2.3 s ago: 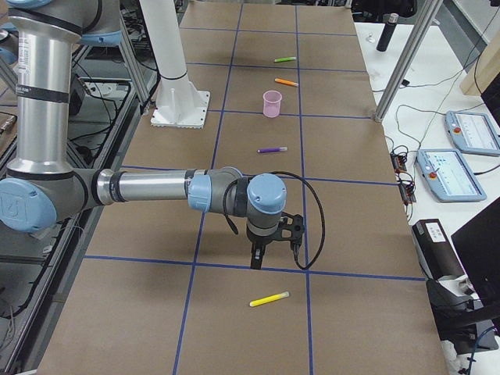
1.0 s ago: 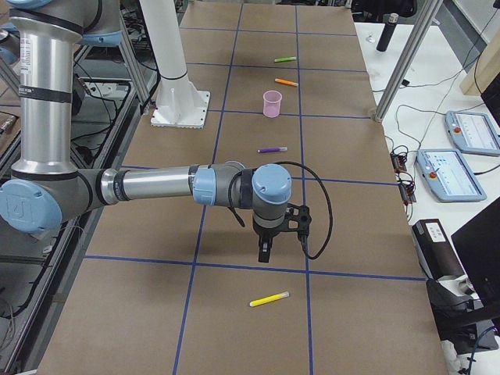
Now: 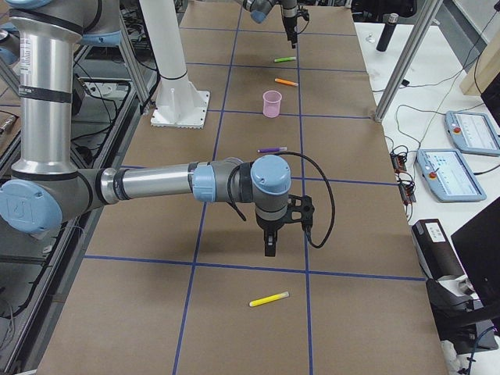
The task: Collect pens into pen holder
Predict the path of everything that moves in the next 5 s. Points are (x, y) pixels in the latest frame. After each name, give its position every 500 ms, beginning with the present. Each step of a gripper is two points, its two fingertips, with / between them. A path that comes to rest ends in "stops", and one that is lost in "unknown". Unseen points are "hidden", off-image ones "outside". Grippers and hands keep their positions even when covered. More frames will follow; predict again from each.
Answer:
robot's left gripper: (289, 43)/(293, 50) (289, 51)/(292, 60) (291, 56)/(294, 64) (290, 58)/(292, 64) stops

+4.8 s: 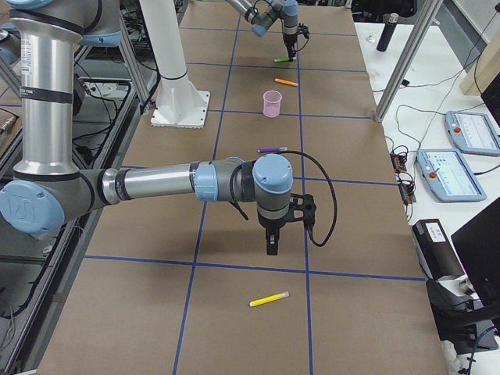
green pen: (285, 59) (287, 55) (289, 52) (297, 53) (307, 55) (314, 57) (315, 58) (316, 59) (316, 59) (315, 60) (311, 61)
yellow pen: (270, 299) (270, 299) (270, 299) (270, 299) (270, 299) (270, 299) (270, 299) (270, 299) (270, 299) (271, 296) (279, 280)
robot's left gripper: (289, 61)/(290, 64) (289, 62)/(290, 63) (293, 55)/(293, 57) (309, 43)/(310, 44) (315, 50)/(316, 51) (322, 53)/(323, 54) (323, 52)/(325, 53) (321, 56)/(322, 57) stops
robot's right gripper: (273, 222)/(273, 249) (274, 221)/(274, 249) (276, 221)/(277, 249) (277, 228)/(277, 256) (277, 259)/(281, 288) (276, 275)/(281, 303) (276, 277)/(281, 304) (274, 286)/(278, 307) (273, 289)/(276, 306) (272, 292)/(275, 306) (275, 294)/(276, 299)

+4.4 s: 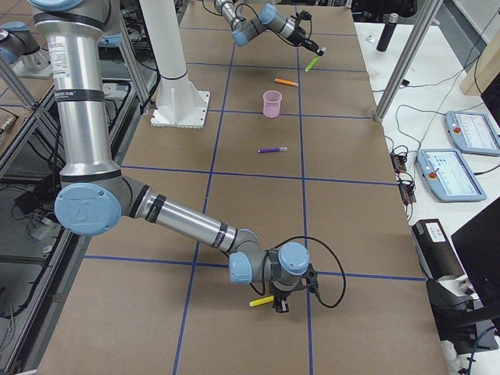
green pen: (316, 59) (312, 61) (308, 62) (302, 65) (288, 70) (279, 76) (279, 84) (278, 93) (274, 99) hidden hidden
yellow pen: (270, 299) (277, 283) (285, 267) (292, 252) (294, 239) (296, 226) (299, 215) (301, 203) (304, 184) (311, 145) (312, 116)
robot's left gripper: (321, 57)/(322, 57) (321, 57)/(322, 57) (320, 55)/(321, 55) (308, 61)/(308, 62) (293, 65)/(293, 66) (287, 75)/(286, 76) (290, 84)/(289, 85) (284, 89)/(284, 91) (282, 91)/(281, 94) (281, 82)/(277, 87) (288, 73)/(286, 79)
robot's right gripper: (272, 291)/(276, 306) (273, 296)/(274, 301) (287, 274)/(288, 279) (298, 244)/(300, 249) (299, 231)/(301, 235) (300, 222)/(301, 227) (302, 212)/(303, 216) (304, 200)/(305, 205) (306, 187)/(308, 191) (316, 149)/(318, 153) (317, 109)/(319, 112)

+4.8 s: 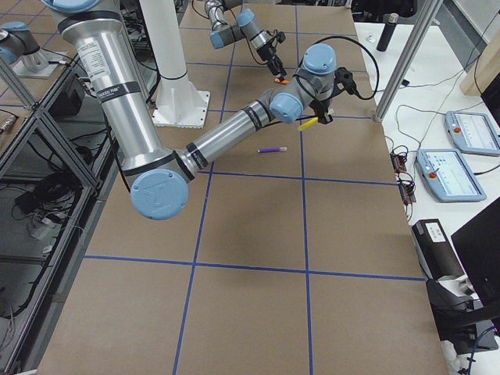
yellow pen: (316, 120) (306, 109) (297, 99) (288, 88) (285, 88) (282, 88) stops
robot's left gripper: (285, 79)/(282, 84) (291, 64)/(291, 71) (295, 67)/(294, 75) (296, 72)/(293, 81) (297, 73)/(293, 82) (296, 77)/(292, 85) (294, 80)/(291, 87) (292, 83)/(289, 89) (292, 85)/(290, 89) (291, 86)/(290, 88) (300, 75)/(299, 77)
robot's right gripper: (318, 119)/(320, 123) (312, 95)/(314, 98) (297, 83)/(299, 86) (293, 81)/(295, 84) (289, 82)/(291, 84) (286, 81)/(288, 84) stops

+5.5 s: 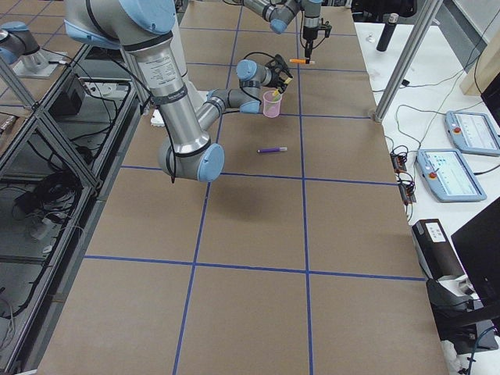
yellow pen: (280, 89) (277, 94) (274, 100) (273, 102) (273, 102) hidden hidden hidden hidden hidden hidden
orange pen: (302, 62) (306, 53) (311, 44) (313, 39) (312, 36) (296, 58) (290, 70) (289, 78) stops
robot's left gripper: (307, 65)/(307, 66) (309, 63)/(308, 64) (315, 53)/(314, 54) (321, 34)/(320, 35) (319, 32)/(319, 32) (302, 56)/(301, 56) (294, 70)/(293, 70) (294, 78)/(294, 78) stops
robot's right gripper: (284, 83)/(286, 86) (281, 87)/(283, 90) (278, 79)/(284, 89) (281, 79)/(285, 95) (287, 100)/(286, 116) (286, 120)/(283, 135) (283, 130)/(282, 144) (280, 133)/(279, 148) (278, 139)/(278, 153) (276, 143)/(276, 155) (275, 147)/(275, 155)

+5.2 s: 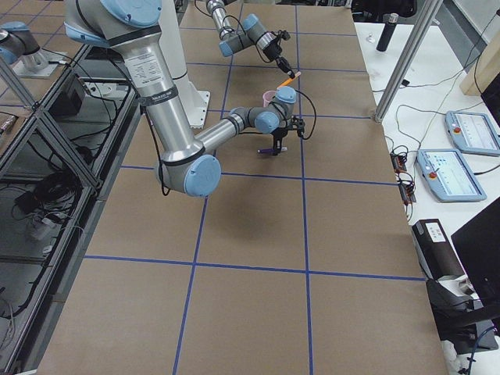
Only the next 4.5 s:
orange pen: (288, 81) (288, 81) (288, 81) (287, 83) (284, 87) (280, 90) (279, 92) hidden hidden hidden
purple pen: (273, 150) (275, 147) (278, 145) (280, 143) (282, 142) (283, 141) (284, 140) (285, 138) (285, 137) (287, 133)
robot's left gripper: (294, 80)/(294, 80) (295, 80)/(294, 81) (295, 80)/(294, 81) (294, 80)/(294, 80) (291, 83)/(291, 84) (292, 89)/(291, 90) (292, 93)/(291, 94) (291, 93)/(290, 94) (289, 94)/(288, 95) (288, 90)/(285, 91)
robot's right gripper: (275, 148)/(275, 155) (275, 151)/(275, 154) (280, 146)/(280, 149) (283, 142)/(283, 145) (284, 141)/(284, 144) (285, 141)/(285, 144) (286, 140)/(286, 143) (287, 138)/(287, 141) stops

